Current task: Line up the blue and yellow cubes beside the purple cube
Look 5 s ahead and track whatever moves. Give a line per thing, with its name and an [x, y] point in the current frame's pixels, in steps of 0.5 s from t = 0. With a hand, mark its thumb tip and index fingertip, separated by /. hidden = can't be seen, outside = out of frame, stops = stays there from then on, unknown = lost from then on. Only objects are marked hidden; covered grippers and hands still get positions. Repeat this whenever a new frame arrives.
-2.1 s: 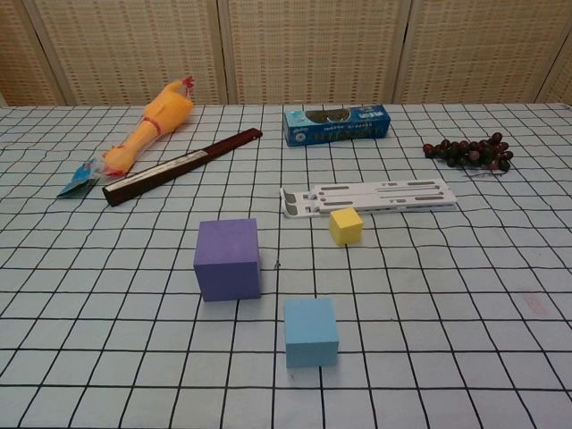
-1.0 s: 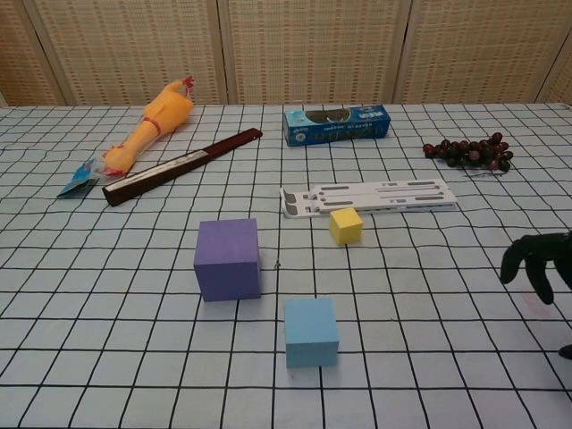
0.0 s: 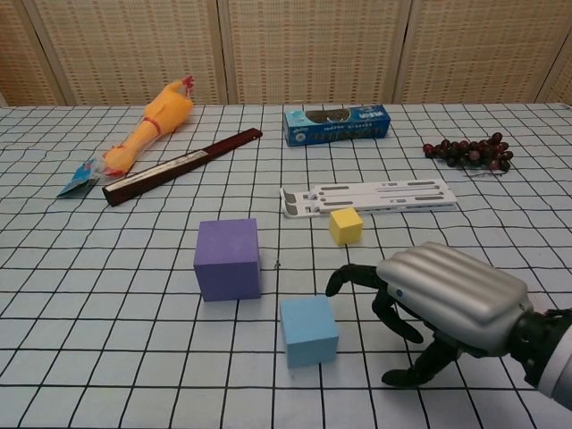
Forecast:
light blue cube: [309, 332] [297, 333] [297, 333] [297, 332] [303, 317] [317, 286] [309, 273] [301, 263] [290, 260] [285, 260] [274, 262]
silver robot hand: [384, 379]/[330, 293] [353, 373]/[306, 287] [333, 361]/[294, 278] [315, 360]/[289, 287] [315, 342]/[304, 284] [328, 309]/[320, 255] [316, 295]/[316, 244] [308, 285]/[308, 235] [296, 282]/[298, 233] [291, 282]/[294, 233] [281, 283]/[284, 235]

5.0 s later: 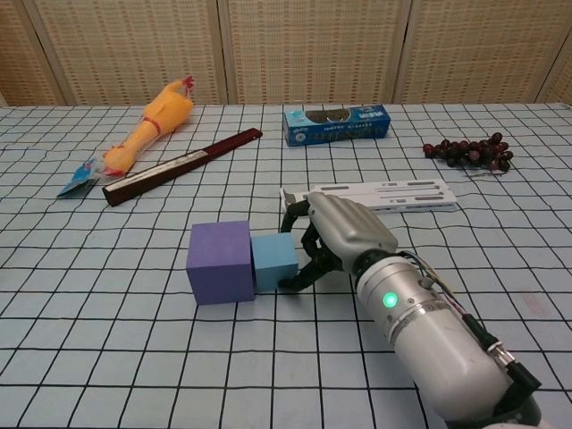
silver robot hand: [281, 283]/[284, 235] [287, 291]/[278, 218] [317, 257]/[308, 229] [328, 253]/[319, 254] [320, 257]/[311, 262] [310, 258]/[299, 264] [307, 261]/[296, 267] [329, 259]/[310, 241] [363, 257]/[338, 201] [351, 251]/[336, 207] [354, 241]/[344, 206]

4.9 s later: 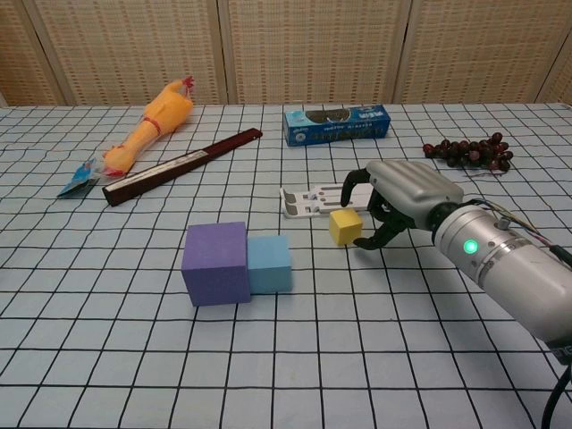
yellow cube: [346, 226] [345, 228] [338, 237] [322, 251] [310, 257] [304, 261] [302, 263] stops
silver robot hand: [355, 241]/[344, 205] [350, 241]/[345, 209] [341, 250]/[339, 219] [325, 265]/[323, 232] [312, 272]/[311, 238] [306, 275]/[306, 242] [308, 274]/[305, 238] [322, 268]/[311, 226] [329, 259]/[327, 255] [324, 261]/[322, 256] [319, 264]/[316, 259]

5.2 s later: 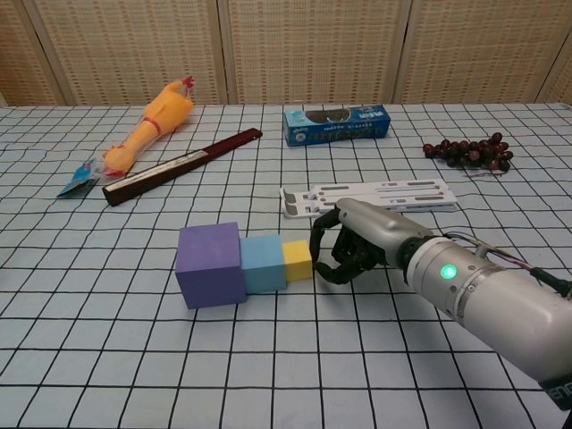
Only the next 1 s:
silver robot hand: [317, 265]/[314, 260] [321, 268]/[315, 262] [433, 248]/[418, 214]

